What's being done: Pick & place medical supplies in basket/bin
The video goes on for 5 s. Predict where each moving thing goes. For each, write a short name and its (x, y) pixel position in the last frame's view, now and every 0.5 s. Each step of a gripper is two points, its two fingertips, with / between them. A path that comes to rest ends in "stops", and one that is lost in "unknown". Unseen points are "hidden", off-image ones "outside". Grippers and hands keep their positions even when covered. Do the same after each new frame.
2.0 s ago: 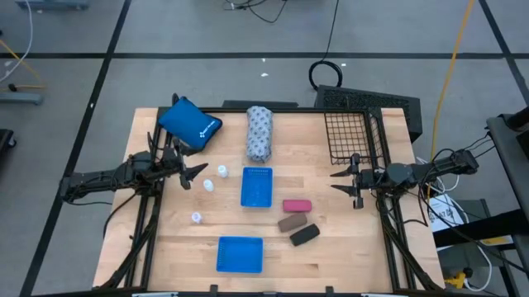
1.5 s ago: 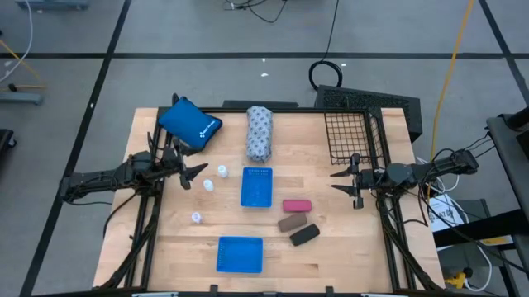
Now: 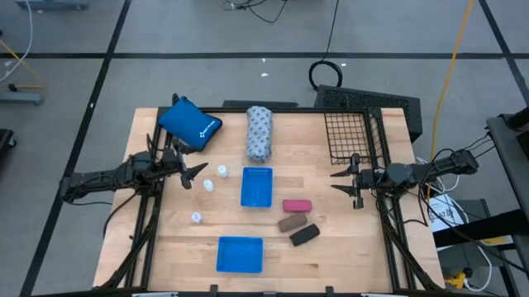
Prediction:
pink bandage roll: (297, 205) (297, 205) (297, 205) (295, 202) (293, 200) (291, 194) (286, 180) (284, 176) (277, 179) (272, 181) (272, 180)
robot's left gripper: (204, 148)/(208, 164) (205, 149)/(208, 163) (205, 149)/(208, 163) (204, 148)/(208, 162) (203, 146)/(206, 160) (203, 147)/(205, 158) (201, 143)/(204, 153) (205, 146)/(206, 156) (228, 152)/(232, 165) (260, 169)/(260, 187) (263, 169)/(264, 187)
robot's right gripper: (331, 186)/(331, 177) (338, 178)/(336, 171) (317, 199)/(315, 185) (303, 210)/(303, 196) (300, 211)/(300, 200) (292, 198)/(292, 190) (287, 183)/(289, 174) (287, 181)/(289, 173) (278, 184)/(279, 176) (275, 187)/(276, 178) (274, 186)/(274, 177)

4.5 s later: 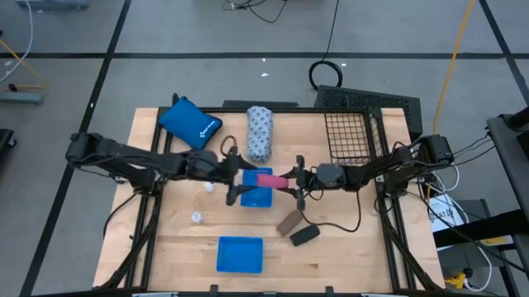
pink bandage roll: (272, 181) (272, 180) (271, 181) (271, 180) (270, 174) (274, 167) (277, 170) stops
robot's left gripper: (260, 169)/(260, 187) (263, 169)/(264, 187) (270, 172)/(271, 189) (270, 177)/(271, 183) (268, 164)/(268, 169) (272, 165)/(272, 170) (275, 168)/(275, 172) (277, 169)/(277, 174) (275, 172)/(275, 177) (271, 163)/(271, 170) (270, 162)/(270, 178)
robot's right gripper: (275, 187)/(276, 178) (274, 186)/(274, 177) (274, 187)/(274, 179) (274, 188)/(274, 179) (284, 189)/(284, 181) (282, 178)/(282, 170) (287, 177)/(286, 165) (287, 179)/(286, 166) (286, 176)/(285, 173) (285, 174)/(285, 171) (284, 181)/(284, 177)

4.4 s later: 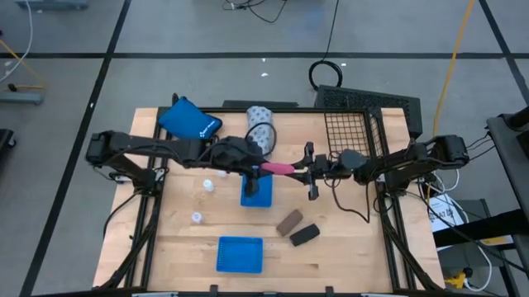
pink bandage roll: (278, 168) (277, 172) (275, 175) (274, 177) (266, 195) (246, 245) (241, 259) (239, 263) (238, 257) (240, 248) (243, 244)
robot's left gripper: (271, 163)/(272, 170) (266, 159)/(266, 174) (276, 171)/(275, 187) (280, 173)/(279, 183) (266, 190)/(266, 193) (247, 241)/(246, 245) (248, 262)/(247, 267) (243, 262)/(242, 266) (241, 256)/(240, 261) (244, 246)/(244, 250) (247, 241)/(247, 248)
robot's right gripper: (285, 174)/(285, 170) (285, 180)/(284, 176) (283, 180)/(283, 177) (283, 180)/(283, 177) (287, 182)/(286, 173) (299, 179)/(298, 170) (301, 175)/(300, 166) stops

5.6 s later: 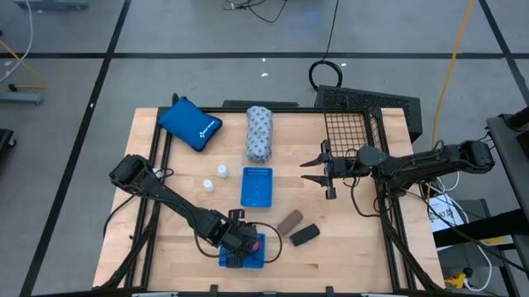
black bandage roll: (305, 235) (305, 235) (305, 235) (305, 235) (304, 236) (300, 238) (294, 226) (288, 204) stops
robot's left gripper: (248, 236)/(248, 248) (252, 234)/(252, 243) (257, 223)/(258, 234) (267, 205)/(267, 214) (272, 199)/(271, 208) (273, 193)/(272, 204) (274, 186)/(275, 194) (270, 189)/(271, 197) (281, 194)/(284, 212) (287, 192)/(291, 209) (290, 195)/(293, 208)
robot's right gripper: (301, 174)/(301, 165) (301, 174)/(301, 165) (304, 196)/(301, 185) (312, 232)/(307, 218) (310, 236)/(307, 224) (307, 235)/(305, 230) (302, 222)/(301, 218) (296, 202)/(295, 199) stops

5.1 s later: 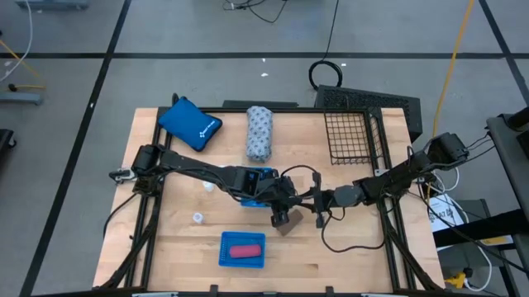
black bandage roll: (288, 202) (287, 201) (277, 213) (267, 225) (256, 236) (248, 246) (247, 245) (247, 245) (247, 248) stops
robot's left gripper: (290, 196)/(292, 207) (291, 200)/(291, 204) (281, 213)/(281, 217) (260, 238)/(259, 242) (251, 245)/(250, 249) (252, 246)/(251, 251) (253, 243)/(252, 254) (254, 243)/(251, 256) (257, 239)/(255, 251) (252, 252)/(248, 266) (252, 256)/(250, 267)
robot's right gripper: (293, 202)/(293, 198) (293, 203)/(293, 197) (300, 211)/(298, 202) (313, 206)/(311, 198) stops

